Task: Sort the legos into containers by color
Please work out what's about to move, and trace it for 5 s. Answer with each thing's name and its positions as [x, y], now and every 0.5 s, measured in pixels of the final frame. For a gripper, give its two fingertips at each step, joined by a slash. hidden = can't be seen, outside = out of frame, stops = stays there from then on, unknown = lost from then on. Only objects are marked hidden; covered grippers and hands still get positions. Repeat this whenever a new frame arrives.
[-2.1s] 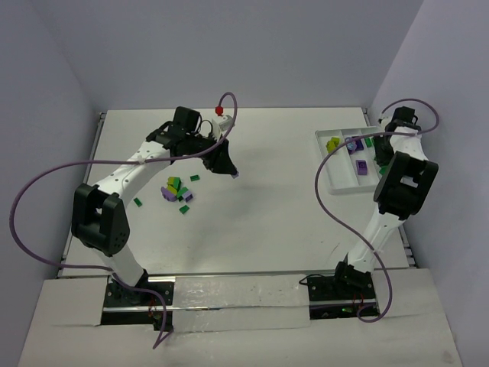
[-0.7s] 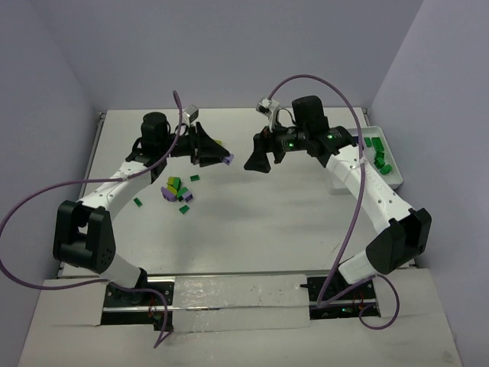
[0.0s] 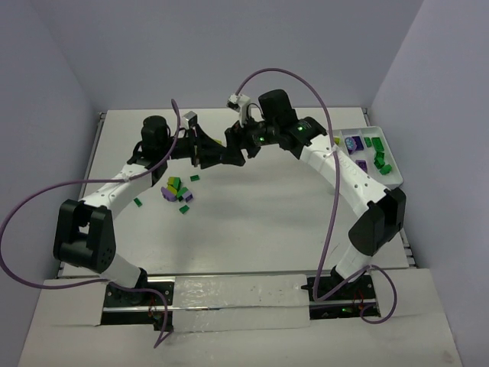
robot's left gripper: [228, 158]/[229, 150] [221, 159]/[223, 141] [177, 133]/[197, 129] [168, 142]/[191, 142] [179, 142]/[198, 144] [207, 147]/[219, 151] [205, 144]/[217, 147] [206, 147]/[218, 154] [203, 148]/[213, 156] [205, 144]/[213, 153] [207, 139]/[214, 147]
robot's right gripper: [222, 160]/[233, 148] [237, 154]/[241, 150] [355, 145]/[362, 144] [362, 154]/[368, 153] [352, 152]/[372, 150] [344, 138]/[365, 136] [337, 137]/[359, 136] [337, 137]/[358, 136] [334, 136]/[355, 135] stops

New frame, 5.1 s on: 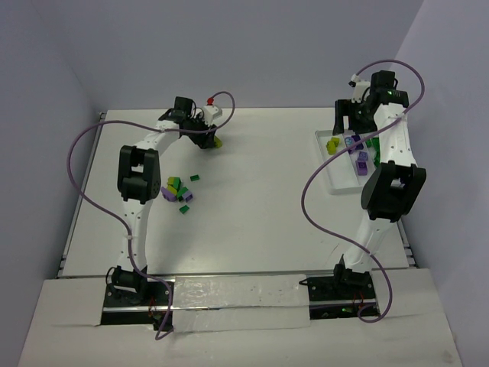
long lime brick: [216, 141] [216, 140] [239, 150] [250, 155] [250, 160] [249, 164] [249, 169] stops
small green brick: [212, 144] [212, 144] [233, 152] hidden hidden hidden hidden hidden hidden hidden hidden
robot's left gripper: [207, 139]/[214, 146] [210, 140]/[214, 145] [233, 149]/[236, 156] [243, 157]/[245, 165] [243, 161]/[245, 169] [242, 167]/[244, 175] [242, 170]/[244, 178] stops
robot's right gripper: [333, 134]/[354, 133] [327, 134]/[348, 132] [271, 149]/[284, 152] [252, 160]/[259, 164] [257, 155]/[264, 160] [255, 154]/[260, 159] [247, 162]/[257, 164] [246, 168]/[249, 169] stops

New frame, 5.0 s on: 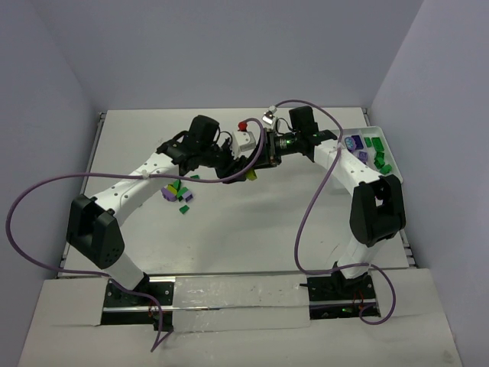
long lime brick: [249, 171] [283, 157] [317, 144] [328, 142] [326, 146] [325, 148] [325, 148] [325, 148] [325, 148] [325, 148] hidden
small green brick: hidden hidden [238, 181] [238, 179] [238, 175] [236, 170] [233, 160] [234, 162] [237, 164] [241, 165] [244, 164]
robot's left gripper: [243, 169]/[246, 179] [244, 171]/[247, 179] [233, 185]/[236, 193] [235, 175]/[239, 182] [234, 172]/[238, 179] [232, 170]/[236, 176] [232, 159]/[235, 164] [233, 161]/[236, 167] [237, 163]/[239, 170] [239, 163]/[241, 170] [228, 157]/[237, 178]
robot's right gripper: [243, 166]/[247, 168] [247, 166]/[250, 168] [311, 128]/[316, 130] [328, 140]/[335, 141] [321, 142]/[328, 142] [315, 142]/[334, 141] [260, 138]/[272, 134] [242, 152]/[243, 165] [237, 154]/[236, 167] [235, 164]/[235, 170] [242, 164]/[243, 169]

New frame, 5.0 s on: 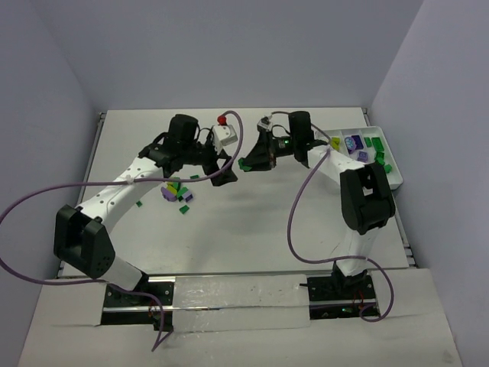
small green brick: [244, 164] hidden hidden [375, 140] [375, 141] [375, 141] hidden hidden [375, 141] stops
robot's left gripper: [228, 157]/[237, 178] [203, 146]/[219, 162] [193, 144]/[212, 155] [184, 135]/[204, 142] [177, 139]/[197, 145] [166, 159]/[182, 167] [160, 172]/[178, 177] [167, 176]/[183, 180] [168, 179]/[180, 181] stops
robot's right gripper: [242, 164]/[244, 169] [300, 142]/[307, 143] [363, 141]/[372, 142] [373, 132]/[383, 133] [367, 140]/[384, 141] [358, 130]/[382, 132] [317, 131]/[341, 129] [300, 138]/[322, 135] [285, 140]/[307, 137] [273, 145]/[293, 144] [273, 146]/[292, 145]

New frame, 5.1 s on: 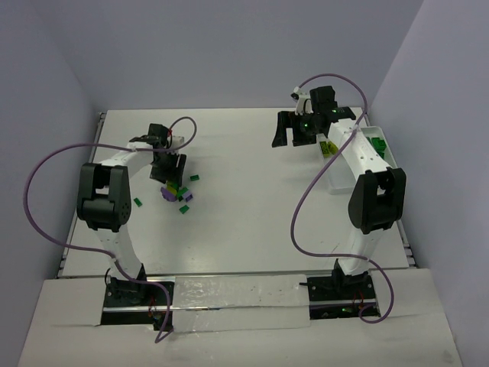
small lime brick: [171, 181] hidden hidden hidden hidden hidden [246, 177] [240, 181] [239, 181] [239, 180] [226, 156]
long green brick: [176, 183] [176, 183] [215, 171] [233, 170] hidden hidden [248, 184] [242, 190] [239, 190] [240, 190] [269, 176]
robot's left gripper: [166, 182]/[181, 185] [173, 183]/[183, 185] [214, 159]/[220, 170] [226, 165]/[232, 176] [228, 163]/[234, 174] [224, 156]/[238, 176] [215, 154]/[224, 167] [230, 167]/[232, 175] [238, 173]/[239, 180] [240, 181]/[240, 184] [224, 152]/[226, 155]
robot's right gripper: [272, 146]/[292, 145] [270, 148]/[289, 148] [249, 160]/[261, 163] [230, 164]/[241, 163] [231, 168]/[239, 169] [231, 170]/[235, 170] [250, 182]/[252, 180] [246, 187]/[246, 182] [242, 188]/[243, 184] [242, 189]/[243, 184] [257, 190]/[260, 185]

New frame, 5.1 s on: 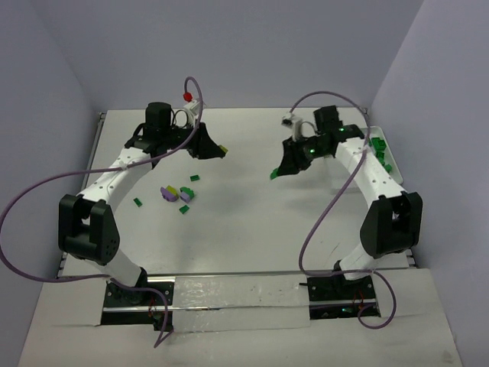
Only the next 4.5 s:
small lime brick: [222, 150] [215, 140] [214, 142] [215, 143] [218, 144] [223, 161] [221, 155] [220, 154] [219, 153] hidden
long green brick: [276, 173] hidden [382, 163] [385, 169] [386, 174] hidden [388, 178] [388, 178] [388, 178] hidden
robot's left gripper: [221, 150]/[225, 153] [211, 140]/[217, 142] [211, 143]/[216, 145] [210, 142]/[216, 145] [211, 143]/[216, 145] [223, 166]/[224, 165] [223, 156]/[224, 152] [224, 155]/[225, 150] [218, 155]/[221, 141] [182, 142]/[199, 139]
robot's right gripper: [278, 173]/[283, 170] [364, 146]/[373, 145] [383, 156]/[393, 156] [384, 166]/[394, 165] [374, 169]/[395, 167] [279, 144]/[293, 129] [230, 164]/[242, 145] [219, 158]/[229, 144] [223, 155]/[228, 148] [323, 149]/[332, 146]

